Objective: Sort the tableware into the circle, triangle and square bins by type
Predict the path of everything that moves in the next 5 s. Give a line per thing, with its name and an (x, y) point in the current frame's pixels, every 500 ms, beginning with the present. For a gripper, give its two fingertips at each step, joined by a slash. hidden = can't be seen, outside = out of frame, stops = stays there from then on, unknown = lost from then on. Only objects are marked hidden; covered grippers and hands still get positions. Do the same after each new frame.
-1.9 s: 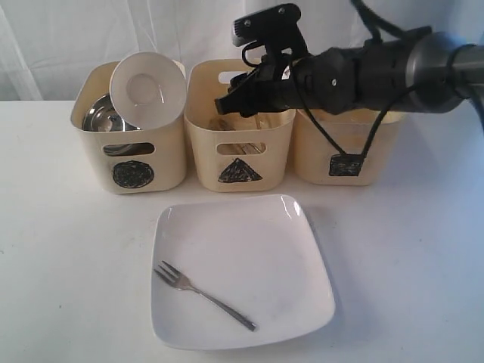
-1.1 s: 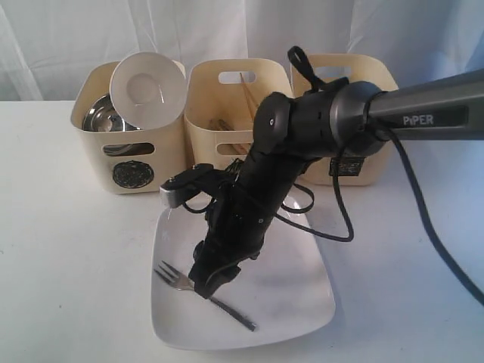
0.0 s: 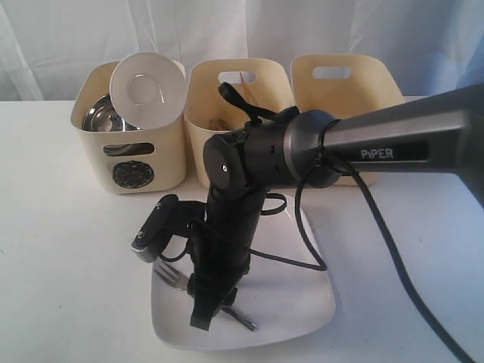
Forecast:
metal fork: (204, 295) (204, 295) (207, 259) (211, 224) (213, 167) (222, 70) (226, 72) hidden hidden hidden hidden
black robot gripper: (199, 327)/(227, 301) (195, 324)/(223, 301) (196, 289)/(220, 264) (198, 253)/(217, 228) (197, 197)/(213, 171) (202, 106)/(222, 74) (200, 110)/(225, 79) (220, 97)/(233, 75) (261, 138)/(257, 119) (328, 232)/(363, 226) (310, 255)/(345, 254)

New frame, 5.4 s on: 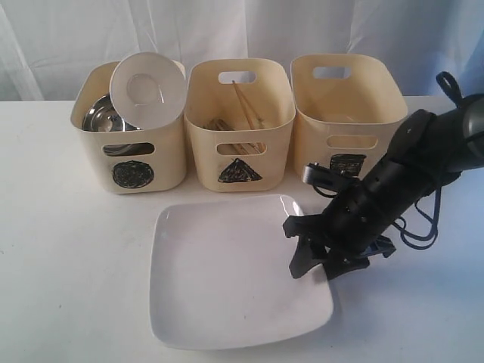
white square plate: (237, 272) (221, 274) (219, 271) (231, 263) (243, 255) (276, 224) (313, 188) (358, 113) (382, 48) (387, 12) (386, 53)
black robot gripper: (296, 275)/(331, 277) (294, 270)/(312, 271) (295, 259)/(312, 259) (306, 242)/(321, 243) (318, 226)/(331, 226) (352, 198)/(365, 200) (393, 168)/(406, 172) (434, 89)/(447, 93) (451, 19)/(463, 23) outside (439, 24)/(452, 27)

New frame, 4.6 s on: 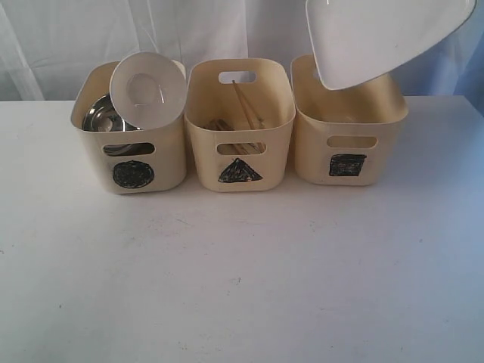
white square plate: (387, 6) (386, 64) (361, 106) stops
black robot gripper: outside (439, 24)/(452, 27) (420, 23)/(451, 26) (446, 87)/(464, 80) (472, 151)/(478, 134) outside outside outside outside outside outside

